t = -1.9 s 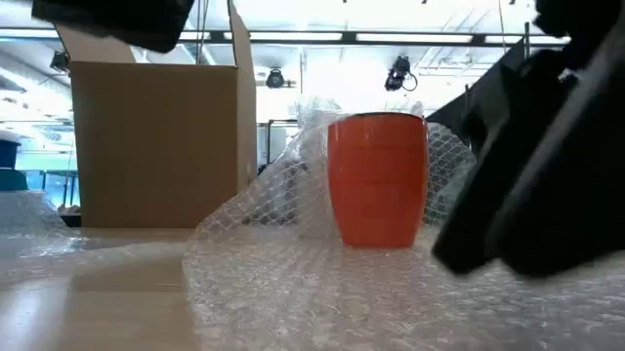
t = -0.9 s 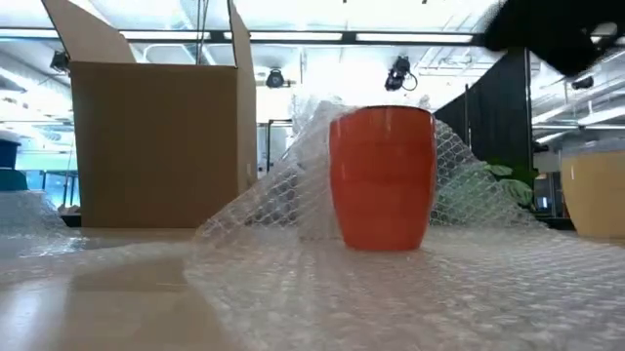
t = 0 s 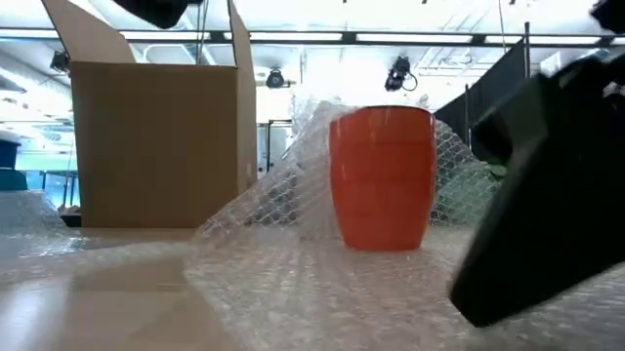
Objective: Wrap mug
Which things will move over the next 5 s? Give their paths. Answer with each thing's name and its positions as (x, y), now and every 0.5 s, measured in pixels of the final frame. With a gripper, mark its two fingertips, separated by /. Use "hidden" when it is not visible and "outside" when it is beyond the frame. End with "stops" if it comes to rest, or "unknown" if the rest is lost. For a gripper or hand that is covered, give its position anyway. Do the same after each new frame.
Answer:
clear bubble wrap sheet: (396, 252) (409, 226) (420, 139) (421, 141) (422, 143) (423, 150) (426, 159) (428, 170) (428, 170) (428, 173) (432, 184)
left gripper: (170, 27)/(163, 25) (227, 25)/(217, 41) outside outside (357, 67)/(351, 78) (363, 74)/(356, 85) (372, 85)/(366, 96) (379, 95)/(373, 105) (379, 98)/(373, 108) (358, 88)/(352, 97) (283, 48)/(278, 53)
right gripper: (469, 318)/(623, 349) (447, 258)/(533, 297) (449, 71)/(472, 79) (421, 58)/(437, 67) (392, 44)/(403, 55) (384, 53)/(392, 63) (389, 77)/(398, 83) (399, 96)/(408, 98) (404, 27)/(411, 31) (373, 99)/(380, 103) (390, 132)/(400, 134)

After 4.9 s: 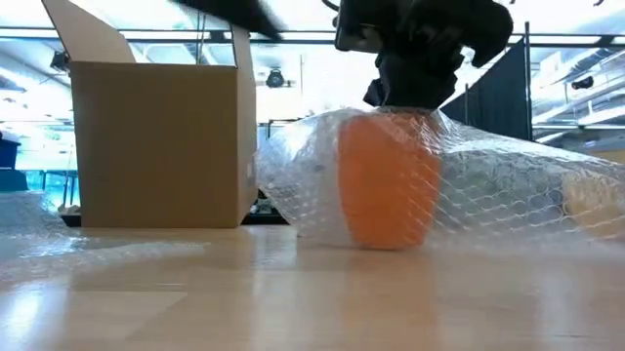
clear bubble wrap sheet: (430, 185) (439, 181) (452, 170) (466, 148) (466, 150) (452, 168) (441, 183) (440, 183) (438, 182) (445, 182) (453, 183)
left gripper: (281, 36)/(276, 40) (290, 97)/(285, 103) (303, 146)/(298, 153) (322, 145)/(317, 153) (325, 144)/(320, 153) (324, 129)/(319, 138) (318, 97)/(313, 106) (320, 83)/(316, 94) (361, 93)/(357, 103) (374, 99)/(369, 109) (377, 103)/(372, 113)
right gripper: (393, 137)/(402, 138) (382, 112)/(392, 115) (375, 86)/(384, 89) (393, 48)/(403, 52) (415, 27)/(429, 31) (403, 91)/(415, 93) (393, 144)/(402, 145) (390, 146)/(400, 147) (392, 145)/(402, 146) (409, 132)/(418, 133) (429, 117)/(438, 118)

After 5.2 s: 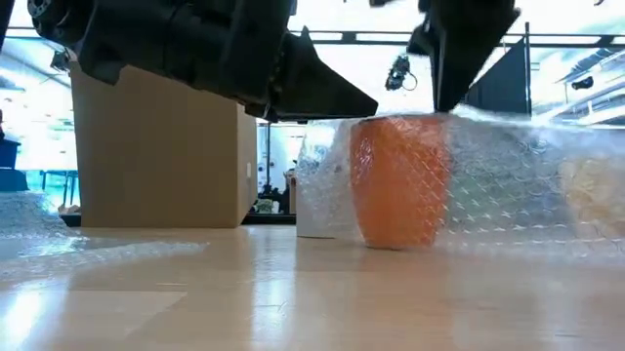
orange-red mug: (399, 181) (392, 181) (385, 181) (378, 181) (380, 181) (382, 181) (384, 181) (379, 182) stops
clear bubble wrap sheet: (457, 183) (447, 185) (437, 186) (428, 187) (428, 187) (429, 187) (430, 187) (426, 187) stops
left gripper: (378, 104)/(373, 115) (364, 97)/(359, 108) (351, 89)/(345, 100) (337, 82)/(331, 93) (343, 94)/(337, 105) (349, 107)/(343, 117) (355, 119)/(349, 129) (369, 109)/(363, 119) (367, 118)/(360, 127) (364, 120)/(357, 129) (361, 122)/(354, 131)
right gripper: (436, 111)/(445, 112) (416, 123)/(425, 124) (396, 135)/(406, 136) (376, 146)/(386, 147) (383, 141)/(394, 142) (391, 136)/(402, 137) (398, 131)/(410, 133) (385, 142)/(394, 143) (383, 68)/(393, 72) (507, 139)/(518, 143) (590, 186)/(603, 191)

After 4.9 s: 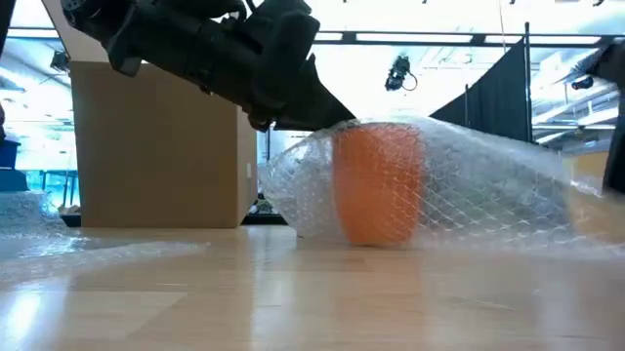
orange-red mug: (378, 182) (378, 182) (377, 182) (376, 178) (380, 181) (388, 184) (404, 184) (424, 184) (417, 182) (402, 179) (394, 182)
clear bubble wrap sheet: (426, 185) (415, 179) (403, 173) (393, 167) (398, 173) (408, 177) (425, 177) (439, 177) (427, 175) (408, 174) (396, 174)
left gripper: (361, 122)/(355, 131) (360, 121)/(353, 130) (358, 121)/(351, 130) (357, 121)/(351, 130) (359, 87)/(351, 97) (361, 87)/(353, 96) (363, 135)/(355, 144) (381, 150)/(375, 160) (397, 132)/(391, 142) (409, 111)/(403, 120) (366, 57)/(359, 64)
right gripper: (605, 195)/(619, 200) (529, 150)/(540, 155) (452, 105)/(460, 111) (386, 76)/(393, 83) (389, 101)/(398, 107) (394, 118)/(405, 124) (401, 124)/(413, 128) (423, 138)/(434, 140) (421, 135)/(432, 137) (411, 127)/(422, 129) (396, 117)/(407, 120)

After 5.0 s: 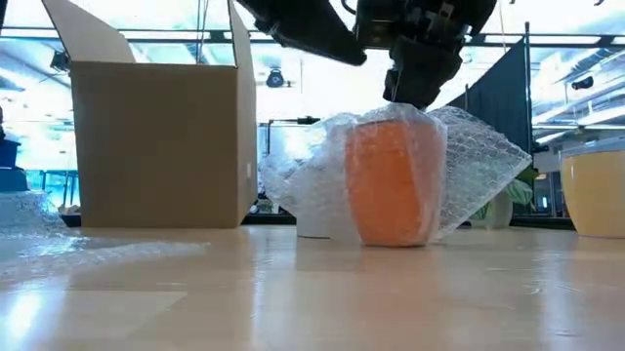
orange-red mug: (394, 182) (376, 183) (377, 182) (352, 180) (357, 182) (358, 182) (368, 179) (386, 177) (405, 176) (423, 175) (429, 173)
clear bubble wrap sheet: (396, 174) (386, 174) (391, 173) (362, 171) (365, 174) (362, 176) (375, 176) (396, 173) (414, 168) (432, 163) (437, 162)
left gripper: (366, 57)/(359, 64) (372, 116)/(363, 124) (373, 109)/(365, 117) (320, 129)/(312, 135) (314, 122)/(306, 128) (288, 128)/(279, 136) (312, 148)/(304, 157) (345, 165)/(337, 174) (356, 176)/(346, 186) (366, 188)/(356, 199) outside
right gripper: (396, 117)/(407, 120) (368, 116)/(379, 120) (382, 106)/(391, 109) (383, 115)/(394, 117) (386, 126)/(396, 127) (380, 137)/(391, 139) (378, 144)/(388, 145) (385, 136)/(396, 139) (395, 123)/(406, 126) (404, 110)/(417, 113) (418, 114)/(431, 116)

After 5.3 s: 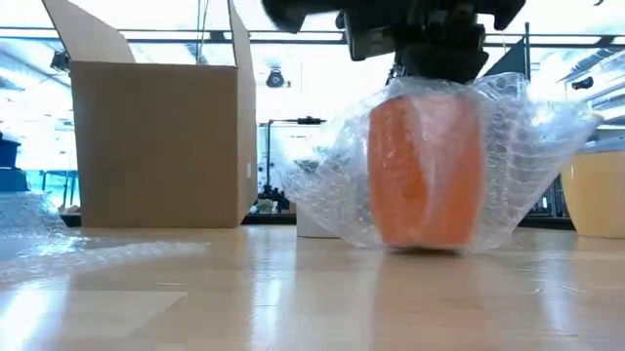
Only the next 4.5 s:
orange-red mug: (427, 171) (428, 176) (424, 177) (419, 178) (414, 179) (409, 177) (409, 177) (409, 177) (405, 180) (418, 178)
clear bubble wrap sheet: (436, 163) (436, 167) (431, 167) (427, 168) (423, 170) (424, 164) (431, 160) (427, 167) (423, 167) (440, 164)
left gripper: outside (426, 74)/(418, 87) (426, 70)/(419, 82) (401, 97)/(395, 109) (360, 146)/(353, 157) (364, 145)/(354, 156) (364, 141)/(353, 153) outside (450, 49)/(437, 61) (461, 17)/(451, 30)
right gripper: (428, 123)/(440, 124) (405, 97)/(418, 98) (423, 104)/(436, 106) (424, 115)/(438, 117) (415, 129)/(428, 130) (401, 97)/(413, 99) (407, 77)/(419, 80) (416, 133)/(429, 134) (417, 128)/(430, 129) (437, 118)/(449, 120)

